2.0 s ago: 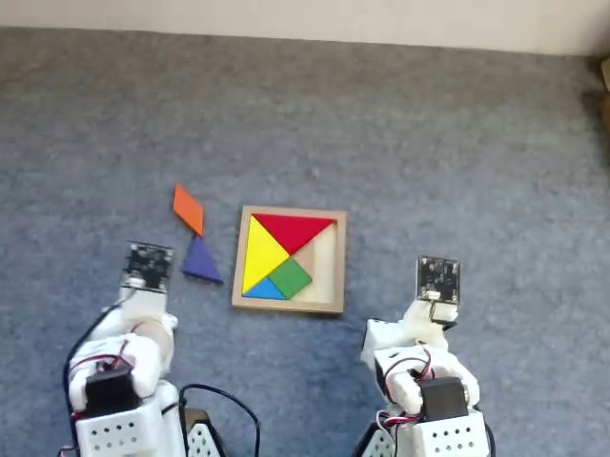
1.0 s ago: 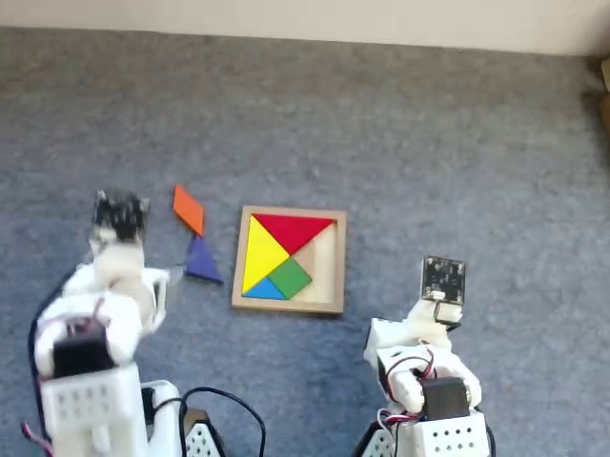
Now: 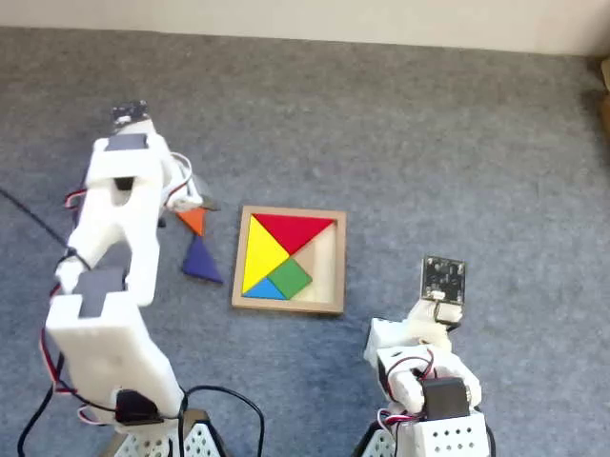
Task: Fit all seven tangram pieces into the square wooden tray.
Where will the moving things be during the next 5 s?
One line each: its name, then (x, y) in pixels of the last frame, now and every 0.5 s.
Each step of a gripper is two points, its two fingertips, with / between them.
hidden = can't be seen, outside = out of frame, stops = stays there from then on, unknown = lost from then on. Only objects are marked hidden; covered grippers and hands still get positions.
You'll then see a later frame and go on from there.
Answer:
orange parallelogram piece: (189, 209) (185, 209) (181, 209) (196, 209) (281, 220) (325, 245) (326, 244) (319, 239) stops
left gripper: (162, 224)/(217, 207) (163, 216)/(207, 202) (165, 207)/(197, 197) (185, 201)/(208, 195) (271, 208)/(294, 210) (315, 233)/(340, 239) (316, 233)/(341, 239) (309, 229)/(335, 234) (308, 234)/(344, 243) (308, 239)/(353, 253) (308, 245)/(360, 261)

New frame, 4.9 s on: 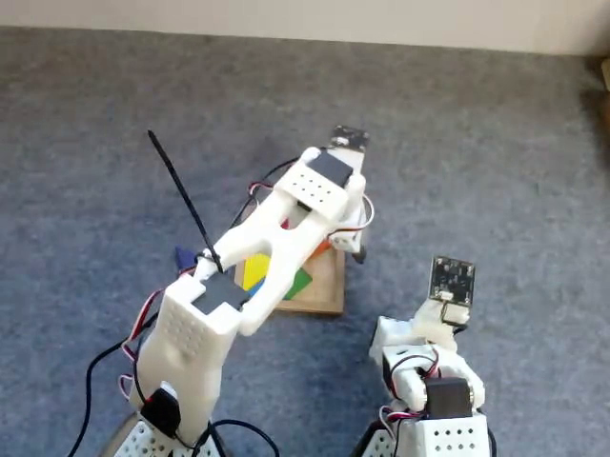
orange parallelogram piece: (321, 239) (324, 243) (326, 247) (333, 250) (336, 250) hidden (329, 250) stops
small tan triangle piece: (306, 257) (309, 262) (312, 268) (324, 279) (327, 281) (327, 281) (317, 269) (311, 262) stops
left gripper: (308, 244)/(360, 260) (307, 249)/(360, 263) (307, 254)/(359, 267) (320, 266)/(366, 281) (322, 261)/(364, 275) (321, 278)/(359, 294) (309, 270)/(345, 283) (300, 257)/(337, 268) (292, 241)/(330, 248) (289, 228)/(326, 232) (305, 237)/(340, 244)

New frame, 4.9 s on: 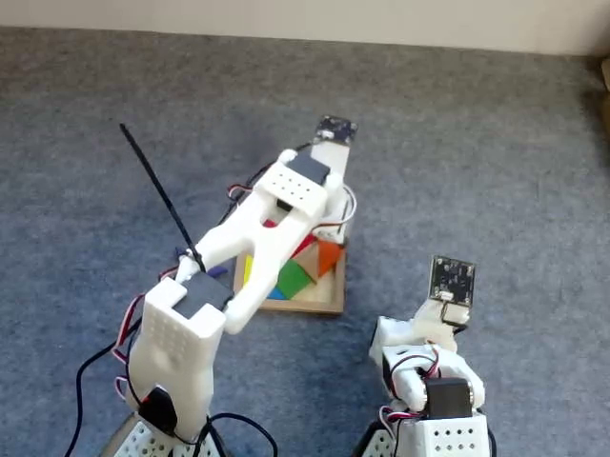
purple triangle piece: (196, 267) (196, 267) (196, 267) (196, 267) (196, 267) (199, 270) (203, 274) (206, 278) (204, 277) (196, 272) (192, 268)
left gripper: (307, 237)/(342, 244) (297, 238)/(333, 244) (278, 222)/(316, 227) (193, 242)/(237, 243) (169, 269)/(212, 264) (176, 270)/(213, 266) (186, 264)/(216, 263) (190, 261)/(219, 262) (172, 272)/(219, 269) (162, 291)/(211, 286) (157, 278)/(204, 271)

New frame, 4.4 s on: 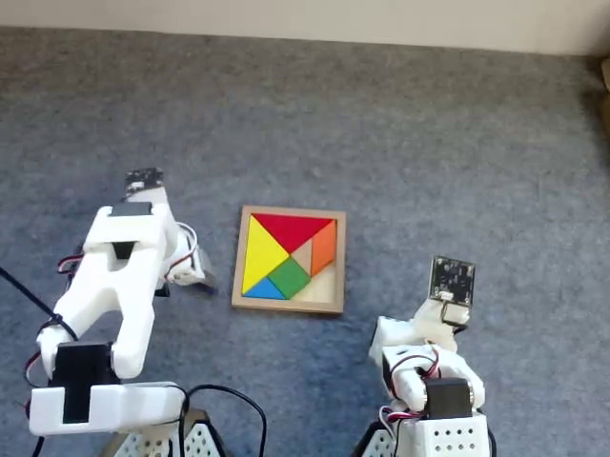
purple triangle piece: (197, 273) (193, 268) (189, 264) (186, 261) (187, 260) (210, 258) (246, 257) (272, 266) (294, 277) (316, 288) (318, 288)
left gripper: (163, 293)/(213, 288) (158, 281)/(205, 274) (153, 268)/(198, 259) (162, 260)/(197, 254) (174, 258)/(197, 254) (200, 257)/(220, 255) (239, 256)/(258, 258) (264, 262)/(285, 268) (285, 270)/(309, 279) (307, 277)/(334, 290) (299, 265)/(324, 273)

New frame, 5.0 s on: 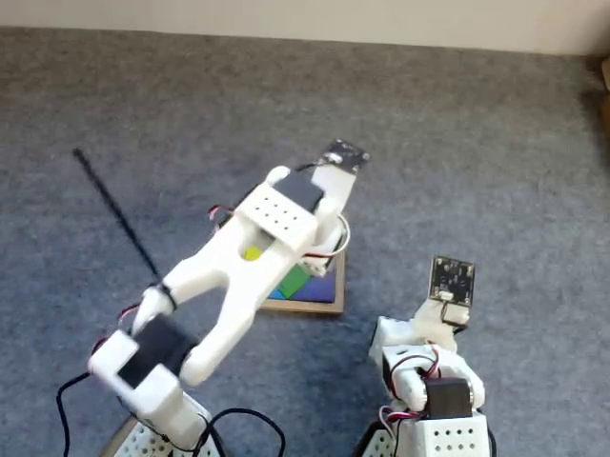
left gripper: (299, 265)/(324, 273) (286, 259)/(310, 264) (273, 254)/(296, 254) (256, 252)/(278, 250) (225, 265)/(244, 264) (194, 278)/(209, 279) (169, 289)/(182, 291) stops

